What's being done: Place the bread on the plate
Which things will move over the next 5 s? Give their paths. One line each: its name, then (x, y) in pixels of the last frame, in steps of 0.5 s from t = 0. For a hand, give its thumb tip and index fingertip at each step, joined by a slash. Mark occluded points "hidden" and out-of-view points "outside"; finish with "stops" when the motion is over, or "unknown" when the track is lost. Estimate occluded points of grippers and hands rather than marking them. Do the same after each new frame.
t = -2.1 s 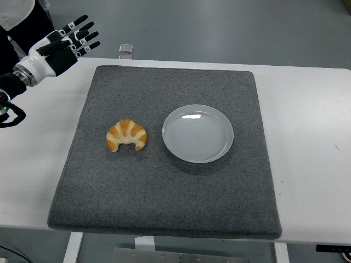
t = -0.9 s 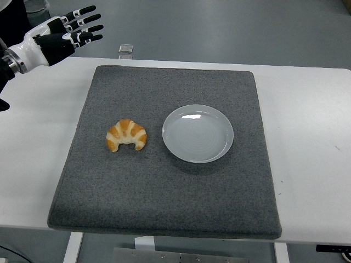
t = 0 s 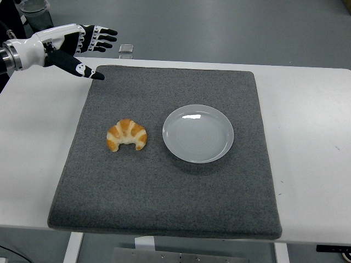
croissant: (127, 134) (127, 134) (127, 134) (127, 134) (127, 134) (127, 133) (126, 128) (121, 117) (120, 89) (127, 62) (151, 56)
black and white robot hand: (104, 78)/(117, 33) (113, 105)/(134, 60) (124, 133)/(148, 94) (132, 146)/(155, 109) (134, 148)/(156, 114) (134, 146)/(153, 119) (134, 139)/(148, 125) (129, 127)/(143, 116) (127, 99)/(143, 90) (135, 74)/(153, 65) (158, 69)/(178, 60)

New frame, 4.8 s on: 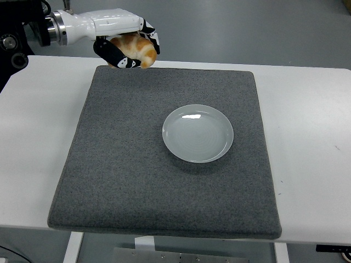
croissant: (132, 50) (173, 63) (193, 79) (189, 103) (186, 121) (186, 127) (185, 130) stops
black and white robot hand: (140, 63)/(159, 53) (179, 76)/(200, 68) (199, 91)/(219, 84) (195, 114)/(213, 107) (192, 130)/(208, 124) (192, 136)/(207, 130) (191, 138)/(207, 132) (191, 140)/(209, 130) (191, 142)/(217, 122) (187, 133)/(214, 98) (163, 84)/(179, 40)

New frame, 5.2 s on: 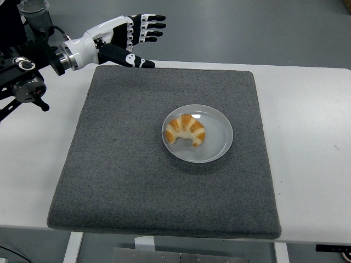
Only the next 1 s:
black and white robot hand: (154, 65)/(165, 18) (100, 28)/(104, 0) (82, 31)/(80, 8)

